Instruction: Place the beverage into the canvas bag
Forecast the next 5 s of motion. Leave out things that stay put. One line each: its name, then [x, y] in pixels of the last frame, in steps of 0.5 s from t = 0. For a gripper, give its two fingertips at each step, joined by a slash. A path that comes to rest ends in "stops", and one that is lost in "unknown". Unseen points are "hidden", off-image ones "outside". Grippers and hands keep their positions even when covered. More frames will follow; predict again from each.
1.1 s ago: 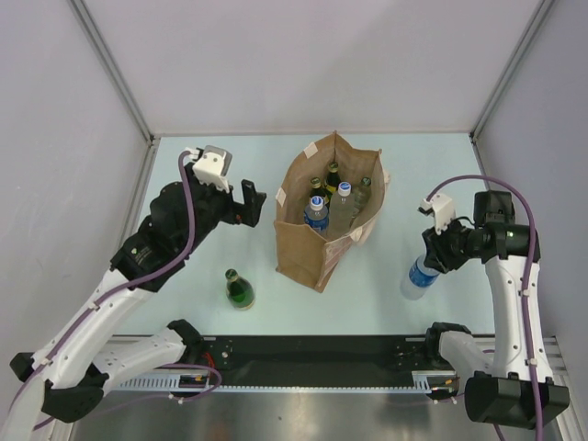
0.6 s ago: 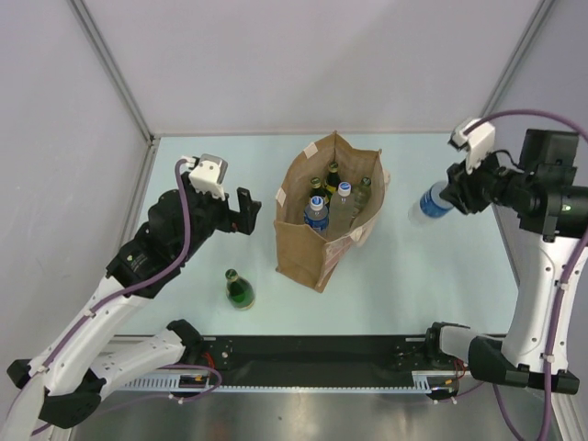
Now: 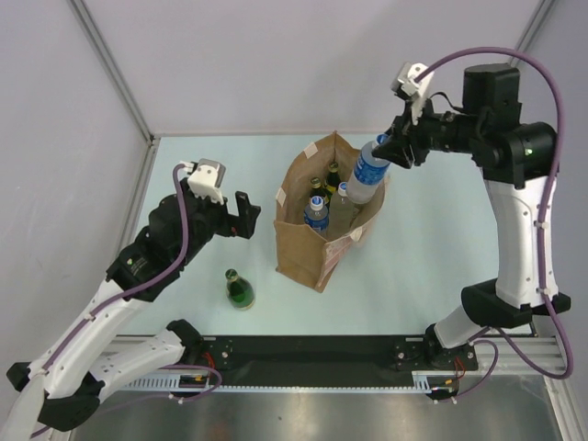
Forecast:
clear water bottle with blue label: [368, 171] [348, 196] [342, 213] [336, 226] [335, 229] [338, 228] hidden hidden hidden [338, 227] [338, 227]
robot's left gripper: [223, 198]/[258, 207] [235, 204]/[268, 212] [258, 209]/[289, 218] [248, 209]/[279, 219] [233, 231]/[263, 236] [231, 256]/[259, 257] [227, 269]/[255, 268] [221, 272]/[248, 270] [227, 273]/[243, 272] [225, 276]/[241, 276] [225, 275]/[236, 276]
robot's right gripper: [374, 150]/[380, 139] [348, 174]/[351, 166] [338, 198]/[340, 191] [333, 225]/[334, 217] [332, 216]/[333, 194] [315, 255]/[309, 231] [313, 264]/[307, 240] [312, 266]/[307, 244] [314, 244]/[310, 221] [318, 232]/[317, 210] [317, 247]/[316, 225]

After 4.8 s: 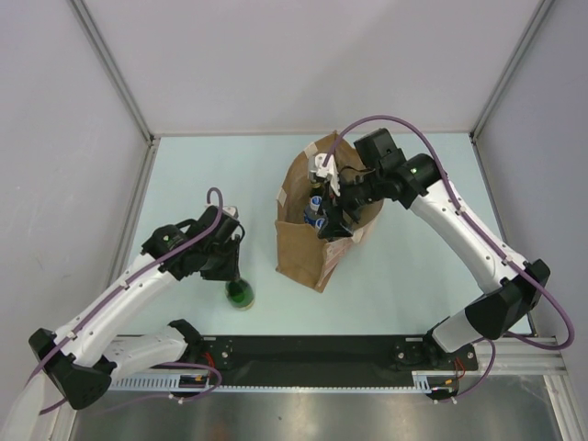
clear water bottle with blue label: [338, 227] hidden hidden hidden [340, 227] hidden hidden [352, 224] stops
green glass bottle: [239, 290] [240, 260] [251, 222] [275, 195] [295, 200] [301, 210] hidden hidden hidden hidden hidden
robot's left gripper: [226, 276]/[237, 277] [224, 252]/[234, 255] [235, 195]/[246, 197] [261, 161]/[272, 163] [287, 166]/[297, 169] [301, 184]/[311, 188] [303, 222]/[311, 227] [304, 225]/[312, 230] [298, 204]/[317, 216] [238, 158]/[272, 164] [183, 169]/[219, 164]
robot's right gripper: [318, 236]/[318, 214] [321, 252]/[319, 229] [324, 277]/[316, 253] [319, 278]/[310, 254] [320, 280]/[311, 255] [321, 263]/[320, 261] [331, 245]/[329, 224] [357, 196]/[364, 177] [374, 177]/[386, 162] [405, 155]/[432, 147] [459, 141]/[498, 147]

